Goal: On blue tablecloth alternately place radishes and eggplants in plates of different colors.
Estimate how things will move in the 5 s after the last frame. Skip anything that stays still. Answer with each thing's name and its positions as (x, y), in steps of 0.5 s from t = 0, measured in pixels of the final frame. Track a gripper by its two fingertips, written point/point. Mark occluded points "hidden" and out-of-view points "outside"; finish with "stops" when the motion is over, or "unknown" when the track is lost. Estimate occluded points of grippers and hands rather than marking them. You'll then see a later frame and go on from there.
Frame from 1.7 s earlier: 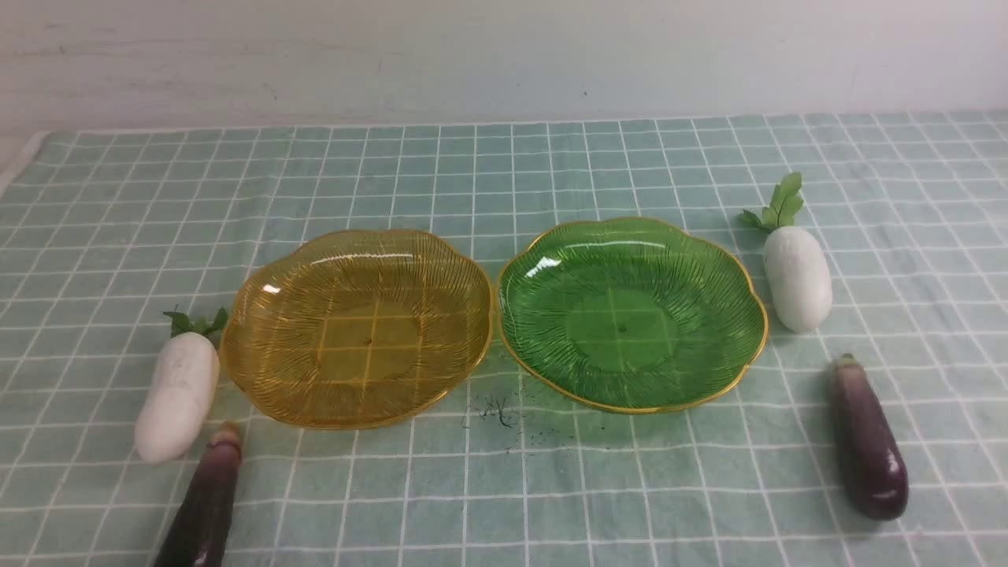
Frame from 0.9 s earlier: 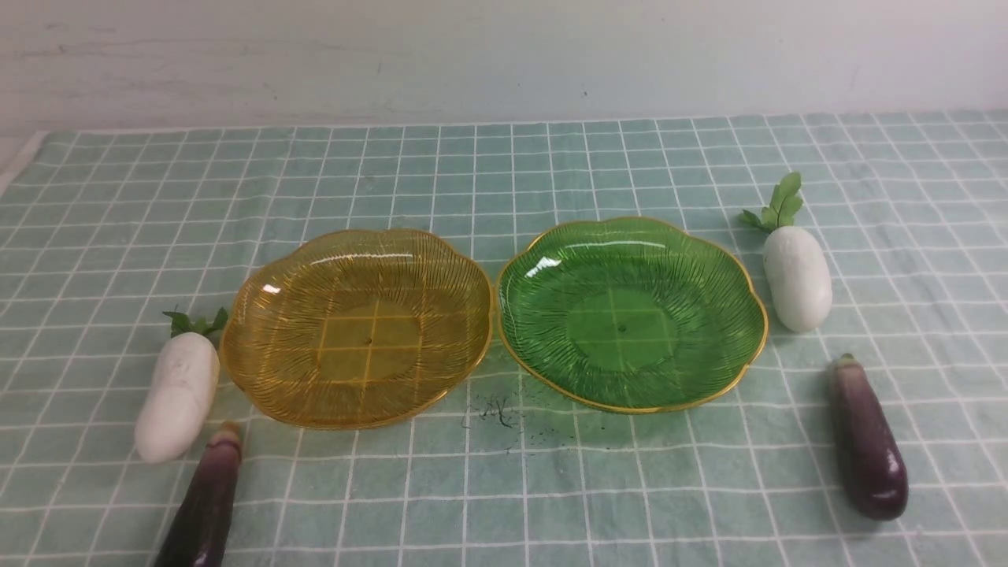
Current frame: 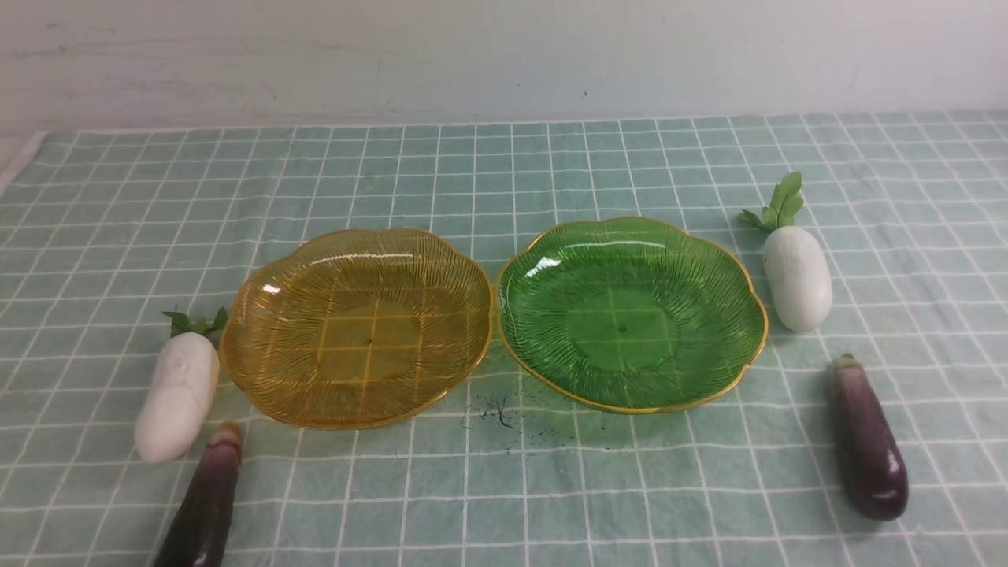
purple eggplant with green stem: (869, 441) (869, 441) (869, 441) (875, 441) (885, 440) (853, 412) (757, 342) (627, 290) (447, 261) (439, 267) (475, 260)
robot's left gripper: outside (166, 563)/(166, 563) (222, 514)/(222, 514) (227, 561)/(227, 561) (221, 565)/(239, 565) stops
robot's right gripper: outside outside outside (914, 430)/(946, 433) (848, 428)/(914, 428) (859, 459)/(902, 457) (838, 341)/(882, 343) (576, 306)/(612, 295) (422, 284)/(454, 272) (413, 293)/(445, 284) (439, 283)/(471, 274)

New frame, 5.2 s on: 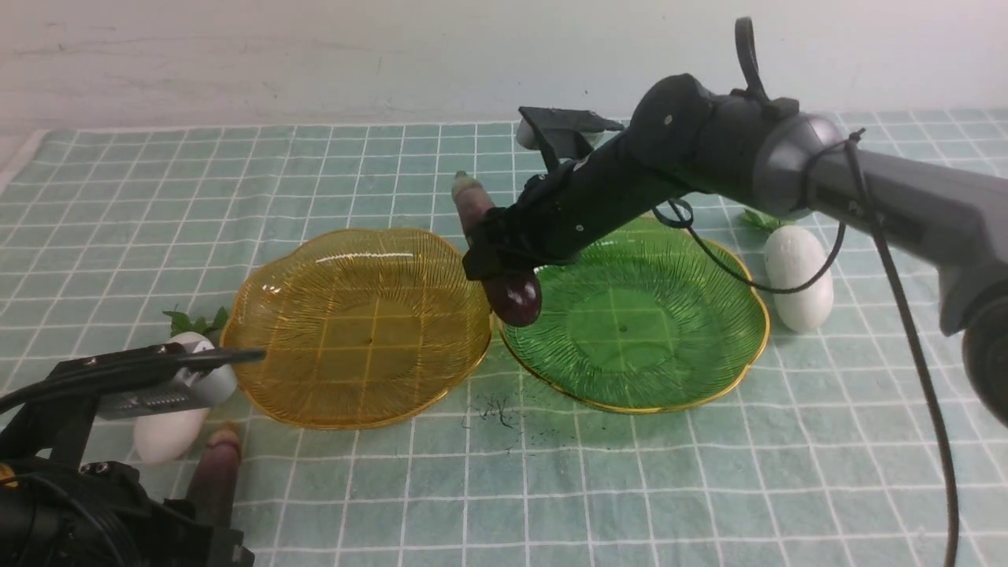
purple eggplant with green stem: (498, 252) (380, 313) (322, 345) (391, 316) (375, 324) (392, 318) stops
white radish with long leaves: (795, 271) (795, 271) (795, 271) (795, 271) (797, 272) (794, 177) (676, 204) (665, 285) (646, 314) (638, 312) (631, 312)
dark purple eggplant: (202, 510) (202, 510) (202, 510) (202, 510) (202, 510) (202, 510) (202, 510) (202, 510) (202, 510) (199, 510) (213, 490)
robot's left gripper: outside outside outside outside outside outside outside outside (112, 554)/(165, 549) outside/(205, 564) outside
robot's right gripper: (469, 272)/(500, 266) (368, 297)/(412, 284) (432, 266)/(490, 245) (750, 192)/(825, 186) (763, 278)/(827, 282) (781, 189)/(830, 194) (627, 223)/(673, 219) (632, 317)/(690, 303) (663, 327)/(731, 316) (765, 499)/(838, 480) (766, 501)/(838, 481)

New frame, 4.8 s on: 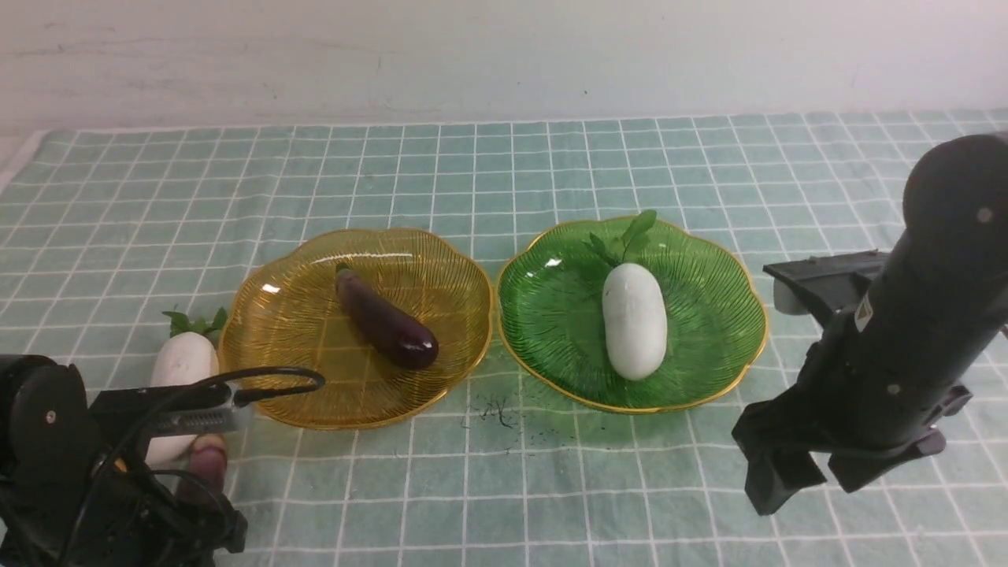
dark purple eggplant: (194, 513) (253, 444) (312, 374) (339, 341) (330, 349) (321, 356) stops
white radish with short leaves: (178, 391) (177, 392) (177, 393) (175, 394) (173, 394) (170, 394) (118, 346) (279, 246) (497, 253) (569, 305) (567, 313)
robot's left gripper: outside (78, 468)/(142, 461) (245, 349)/(293, 338) (198, 295)/(271, 295) (86, 385)/(169, 389) (119, 424)/(195, 429) (73, 414)/(133, 423) (212, 274)/(273, 266) (497, 287)/(549, 291) (531, 330)/(586, 333) (532, 329)/(597, 332)
robot's right gripper: (765, 500)/(838, 481) (766, 501)/(838, 480) (802, 550)/(872, 525) outside/(904, 557) outside/(903, 554) outside/(904, 554) outside/(905, 553) outside/(882, 564) outside outside outside

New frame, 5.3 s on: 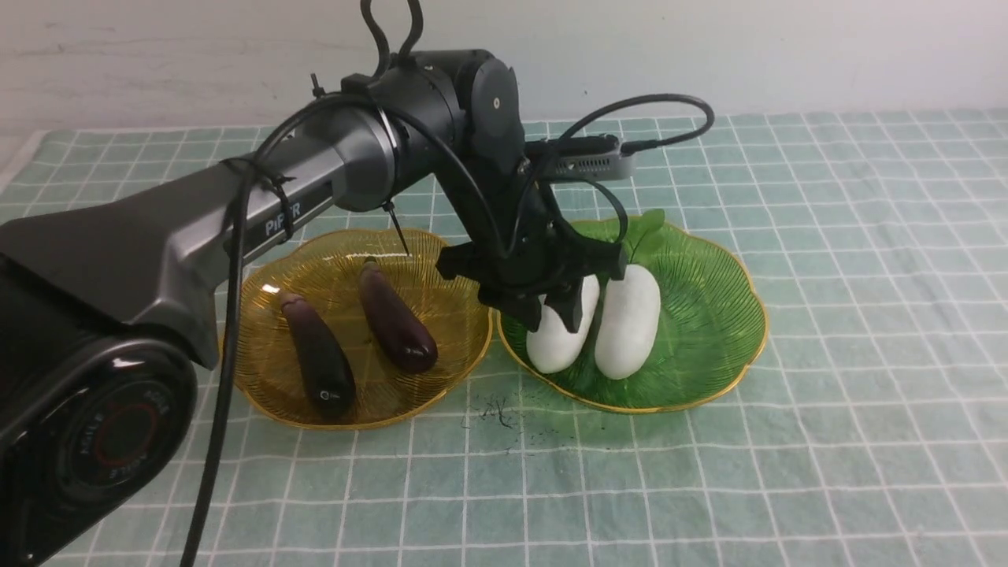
robot's left gripper: (547, 326)/(580, 327) (556, 339)/(556, 339) (553, 346)/(553, 346) (521, 280)/(521, 280) (458, 137)/(458, 137) (358, 180)/(358, 180) (248, 442)/(248, 442) (210, 444)/(210, 444) (211, 452)/(211, 452) (99, 559)/(99, 559) outside

